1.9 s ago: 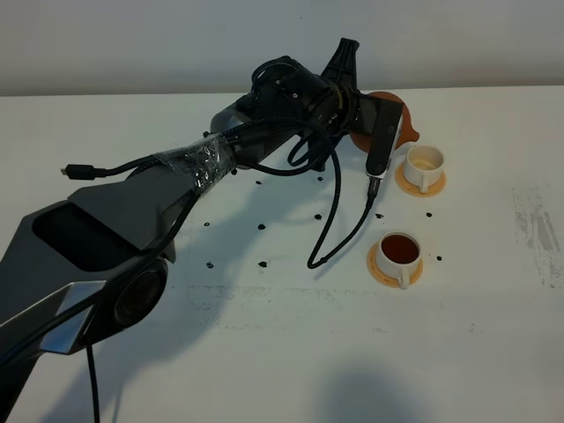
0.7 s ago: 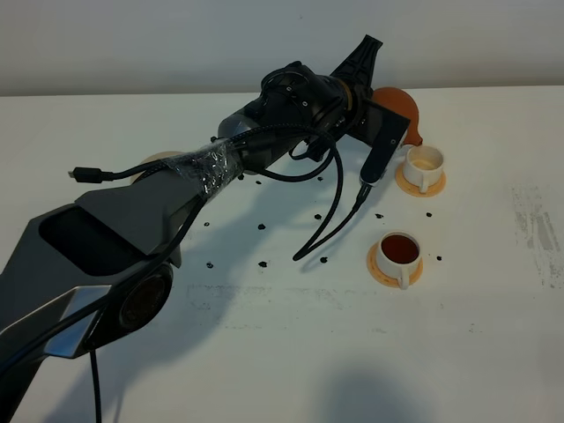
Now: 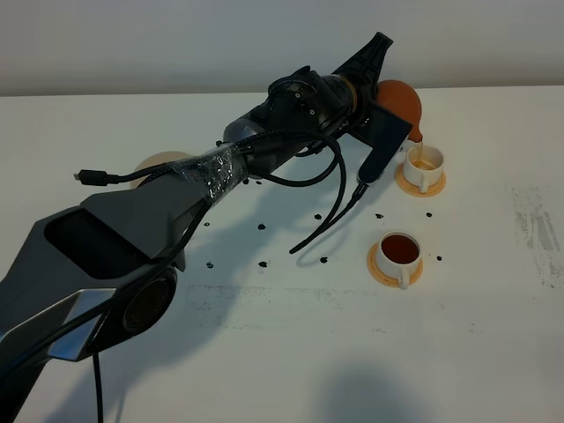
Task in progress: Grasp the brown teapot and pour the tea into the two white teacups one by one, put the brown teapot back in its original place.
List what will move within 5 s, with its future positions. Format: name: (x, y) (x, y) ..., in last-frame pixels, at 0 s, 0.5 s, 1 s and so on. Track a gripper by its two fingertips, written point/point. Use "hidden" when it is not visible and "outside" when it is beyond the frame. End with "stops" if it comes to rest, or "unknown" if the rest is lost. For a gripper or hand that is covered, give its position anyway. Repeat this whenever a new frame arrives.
brown teapot: (392, 110) (393, 109) (394, 109) (394, 109) (394, 109) (394, 109) (394, 109) (395, 109) (399, 108) (402, 108) (404, 107)
black robot gripper: (366, 86)/(365, 97) (367, 85)/(366, 96) (368, 85)/(366, 96) (369, 85)/(367, 96) (370, 85)/(368, 95) (370, 84)/(368, 95) (372, 83)/(369, 93) (374, 83)/(371, 93) (378, 81)/(375, 92) (383, 80)/(380, 90) (384, 79)/(382, 90)

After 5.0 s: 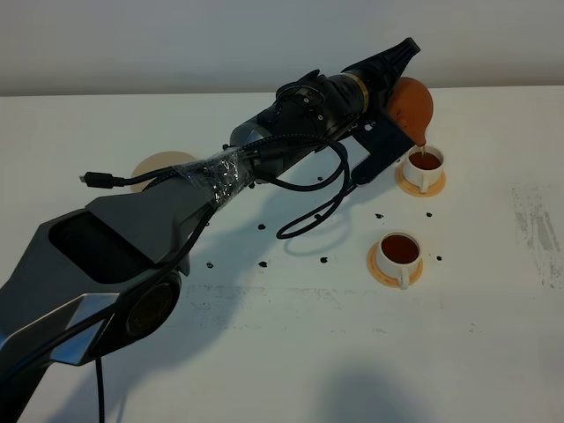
brown teapot: (404, 108) (403, 106) (405, 105) (405, 103) (402, 105) (386, 107) (354, 111) (323, 115) (253, 117) (204, 119) (175, 130)
black robot gripper: (384, 79)/(382, 90) (384, 78)/(382, 88) (387, 77)/(384, 87) (386, 75)/(383, 86) (377, 81)/(375, 92) (356, 90)/(356, 100) (320, 101)/(322, 112) (285, 113)/(288, 124) (216, 124)/(222, 132) (168, 134)/(176, 140) (140, 150)/(149, 155)

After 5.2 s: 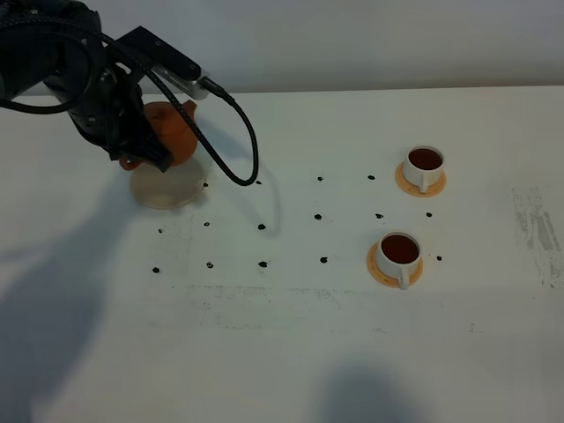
brown teapot: (164, 135) (148, 151) (151, 158) (153, 165) (154, 170) stops
black robot gripper: (129, 157)/(138, 162) (113, 174)/(124, 178) (118, 181)/(128, 186) (123, 189)/(133, 193) (124, 191)/(138, 195) (122, 186)/(141, 191) outside outside outside outside outside

